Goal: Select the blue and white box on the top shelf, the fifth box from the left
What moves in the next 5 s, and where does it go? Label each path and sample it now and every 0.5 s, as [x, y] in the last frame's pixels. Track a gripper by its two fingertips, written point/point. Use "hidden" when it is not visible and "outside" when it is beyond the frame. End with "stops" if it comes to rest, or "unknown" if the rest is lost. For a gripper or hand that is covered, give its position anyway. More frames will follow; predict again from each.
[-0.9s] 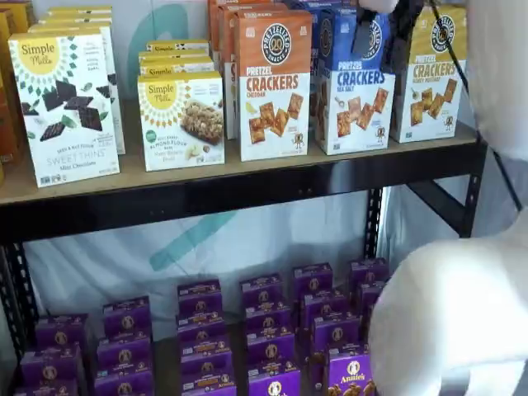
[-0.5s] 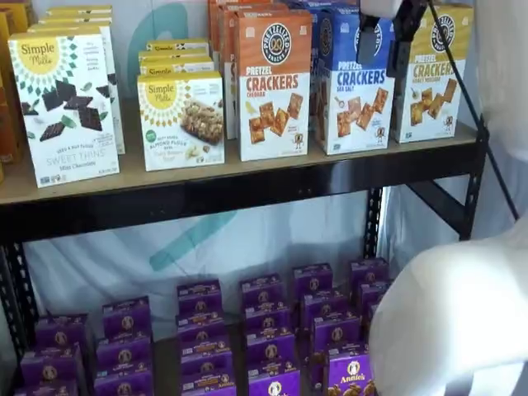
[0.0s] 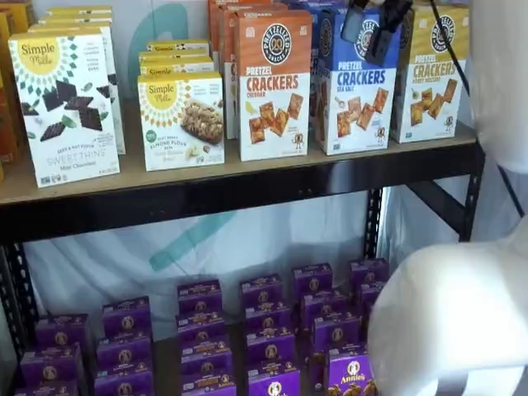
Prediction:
black two-finger gripper: [349, 40]/[374, 62] [342, 22]/[362, 44] [339, 9]/[355, 29] [339, 4]/[354, 24] [338, 3]/[353, 23] [339, 3]/[353, 23] [340, 6]/[354, 24] [343, 11]/[357, 31] [343, 10]/[357, 29] [345, 10]/[359, 29] [347, 13]/[361, 32]

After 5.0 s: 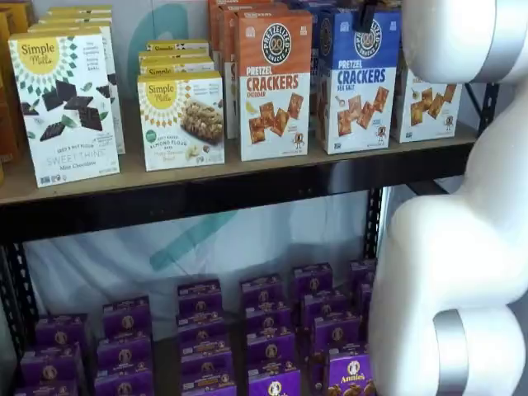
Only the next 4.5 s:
blue and white pretzel crackers box: [357, 80] [357, 80] [357, 80] [358, 80] [358, 81] [359, 81] [360, 81] [364, 82] [371, 90] [380, 106]
black two-finger gripper: [347, 13]/[361, 32] [349, 20]/[363, 39] [351, 26]/[365, 45] [351, 29]/[364, 46] [352, 32]/[363, 47] [352, 35]/[363, 47] [354, 34]/[365, 47] [357, 33]/[369, 46] [363, 38]/[377, 53] [370, 51]/[385, 67]

